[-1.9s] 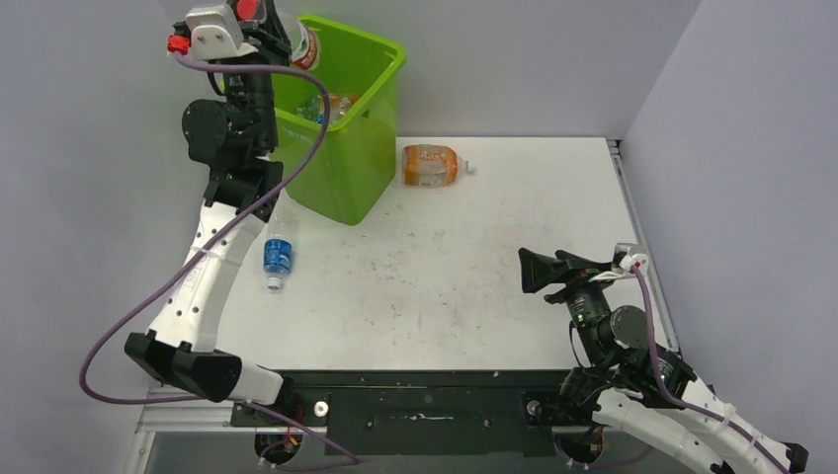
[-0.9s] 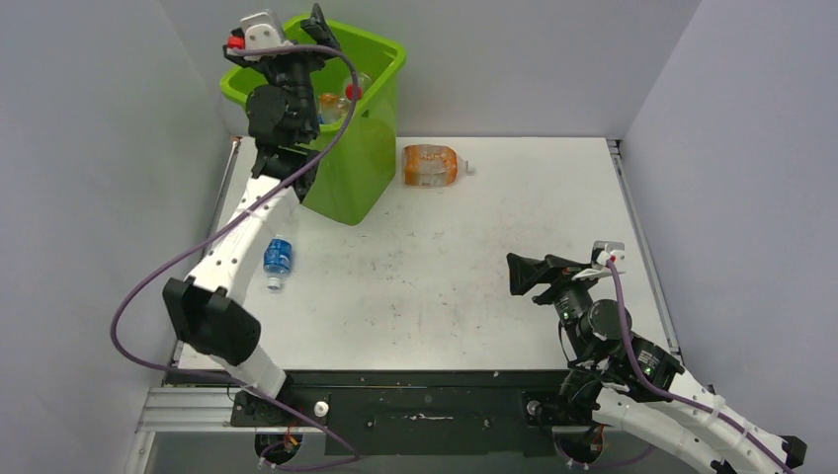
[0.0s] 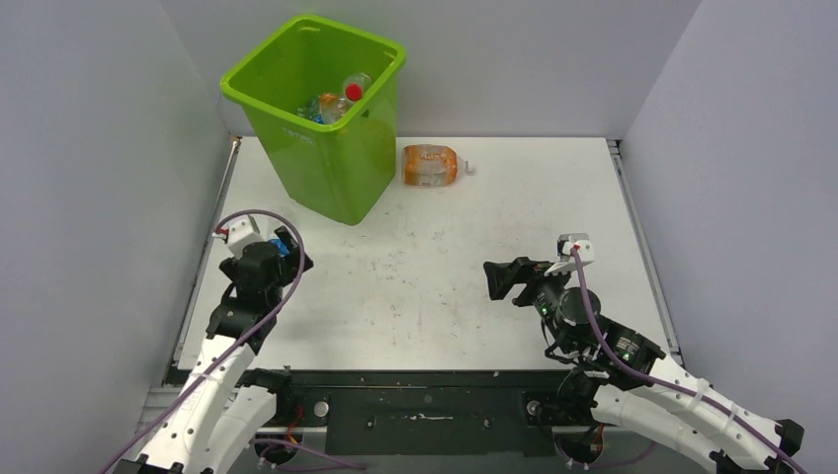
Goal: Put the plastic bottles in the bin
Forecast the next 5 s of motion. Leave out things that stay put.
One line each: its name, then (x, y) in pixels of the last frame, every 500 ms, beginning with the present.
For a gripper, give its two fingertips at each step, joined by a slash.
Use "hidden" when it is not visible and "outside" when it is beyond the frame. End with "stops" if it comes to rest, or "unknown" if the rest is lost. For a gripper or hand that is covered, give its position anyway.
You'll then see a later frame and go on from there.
clear bottle with blue label: (279, 244) (279, 244) (279, 244) (279, 243) (278, 239) (278, 235) (286, 232) (287, 232) (288, 232) (289, 232) (294, 236)
robot's left gripper: (262, 270)/(299, 249) (252, 281)/(278, 251) (266, 288)/(291, 260) (248, 293)/(275, 262) (257, 285)/(283, 261) (282, 280)/(288, 275) (304, 265)/(305, 264) (272, 279)/(300, 252) (252, 287)/(249, 249) (266, 260)/(259, 224) (276, 246)/(274, 232)
robot's right gripper: (485, 263)/(521, 261) (470, 259)/(507, 254) (390, 140)/(430, 136) (384, 148)/(420, 144) (414, 188)/(445, 185) (441, 227)/(471, 224) (457, 264)/(486, 262) (457, 266)/(485, 264) stops

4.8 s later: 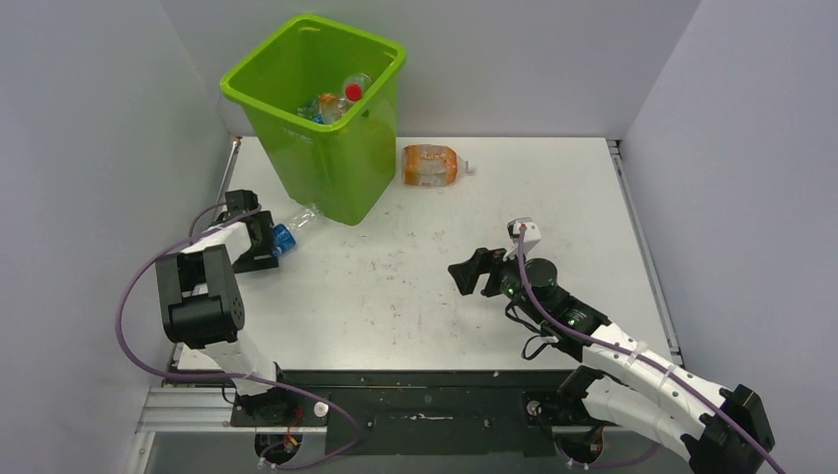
clear bottle with blue label: (291, 232) (299, 241) (344, 246) (388, 279) (396, 294) (398, 297) (400, 296) (406, 291) (412, 289) (411, 286) (409, 279)
robot's left gripper: (275, 259)/(271, 228) (280, 252)/(279, 239) (314, 237)/(321, 227) (378, 260)/(388, 265) (395, 270)/(402, 282) (395, 272)/(401, 285) (395, 274)/(400, 287) (376, 251)/(394, 281) (388, 222)/(408, 245) (407, 239)/(420, 257) (407, 235)/(414, 244)
robot's right gripper: (450, 267)/(481, 261) (451, 266)/(482, 260) (458, 262)/(489, 255) (457, 279)/(485, 268) (447, 313)/(460, 287) (410, 335)/(425, 308) (395, 327)/(409, 306) (409, 316)/(417, 301) (411, 318)/(420, 301) (411, 318)/(421, 302) (405, 320)/(427, 287)

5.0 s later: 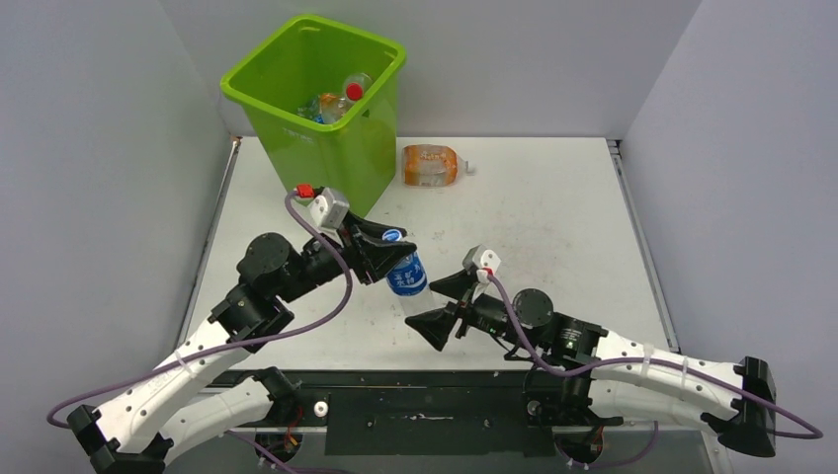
clear bottle with red cap: (355, 88) (355, 88) (355, 88) (349, 95) (338, 108) stops
clear bottle with blue label: (409, 279) (395, 148) (377, 65) (355, 50) (328, 67) (272, 74) (298, 99) (312, 99) stops
robot's left gripper: (406, 231)/(413, 240) (329, 39)/(347, 46) (353, 25)/(369, 28) outside (301, 44)/(316, 43) (242, 27)/(257, 23) (280, 64)/(294, 62) (272, 48)/(317, 40) (300, 20)/(363, 29) (395, 179)/(434, 212) (359, 229)/(395, 262)
robot's right gripper: (406, 319)/(427, 286) (454, 298)/(477, 265) (455, 296)/(483, 267) (451, 297)/(480, 269) (454, 293)/(484, 267) (457, 292)/(487, 267) (457, 290)/(488, 266) (454, 288)/(487, 265) (452, 275)/(487, 254) (452, 238)/(492, 235) (478, 193)/(507, 209)

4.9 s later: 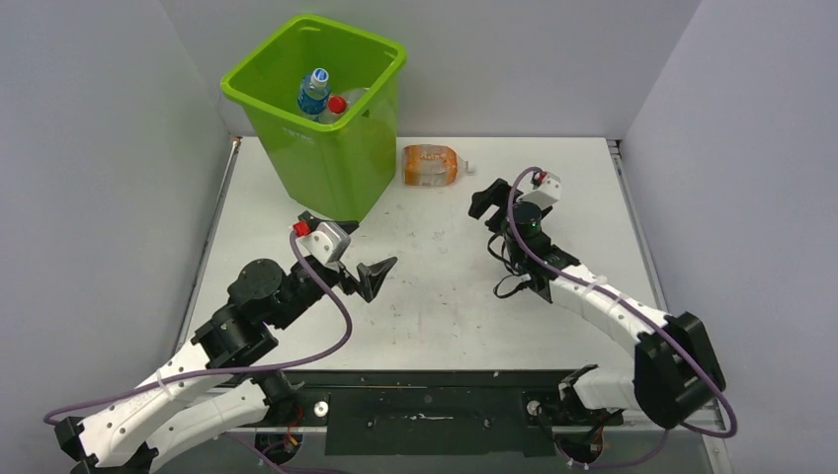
robot's left gripper: (360, 223)/(397, 256) (360, 240)/(396, 270) stops
robot's right gripper: (476, 195)/(507, 210) (483, 173)/(502, 194) (469, 147)/(478, 174) (463, 153)/(481, 175) (450, 156)/(470, 178) (439, 162)/(456, 186) (440, 168)/(450, 184) (448, 178)/(452, 185) (460, 169)/(477, 186) (453, 150)/(472, 171) (432, 166)/(453, 184)

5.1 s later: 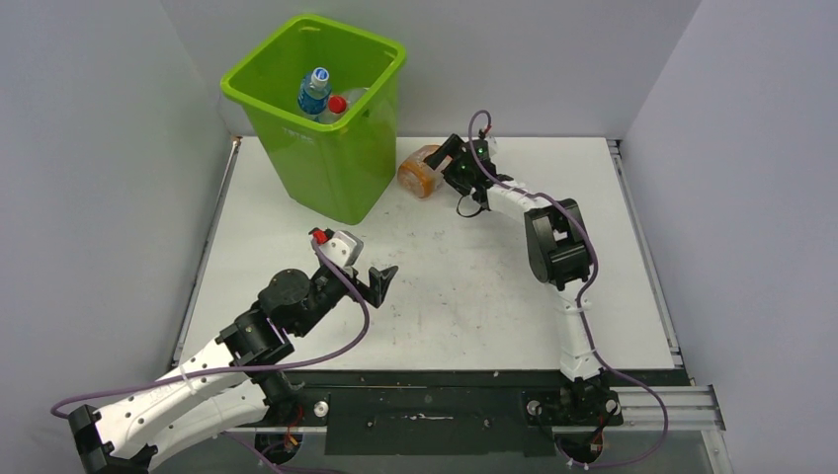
wide bottle with orange label: (427, 170) (426, 170) (434, 173) (432, 175) (431, 177) (429, 177) (434, 192) (442, 231) (443, 264) stops
robot's left gripper: (359, 240)/(396, 266) (356, 239)/(394, 265) (354, 238)/(392, 264) (355, 239)/(393, 266) (356, 239)/(393, 265) (355, 241)/(393, 267) (355, 241)/(392, 268) (361, 244)/(397, 271) (366, 245)/(402, 273) (377, 252)/(413, 274) (381, 257)/(418, 263)
robot's right gripper: (426, 162)/(448, 180) (426, 173)/(446, 188) (449, 182)/(470, 197) (450, 180)/(477, 196) (430, 169)/(457, 184) (428, 178)/(454, 192) (432, 193)/(458, 203) (447, 246)/(476, 253) (453, 254)/(487, 257) (466, 240)/(501, 244) (474, 243)/(507, 250)

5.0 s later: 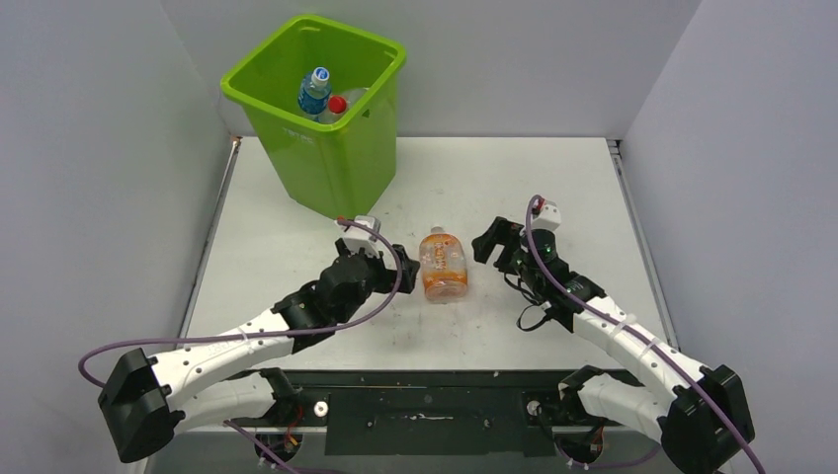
wide bottle with orange label: (443, 264) (443, 264) (443, 264) (443, 264) (443, 264) (447, 271) (452, 280) (460, 284) (469, 284) (468, 283) (461, 278)
robot's left gripper: (380, 256)/(417, 261) (375, 253)/(409, 246) (370, 256)/(402, 245) (384, 270)/(415, 261) (390, 267)/(421, 258) (417, 279)/(437, 275) (433, 276)/(436, 275) (431, 281)/(432, 281) (423, 275)/(434, 276) (434, 288)/(447, 289) (447, 296)/(454, 296)
robot's right gripper: (475, 242)/(507, 250) (470, 244)/(501, 250) (465, 243)/(495, 249) (457, 247)/(487, 254) (451, 249)/(479, 256) (452, 266)/(478, 273) (453, 270)/(479, 277) (462, 264)/(487, 271) (471, 274)/(498, 279) (472, 285)/(501, 292) (473, 287)/(490, 293)

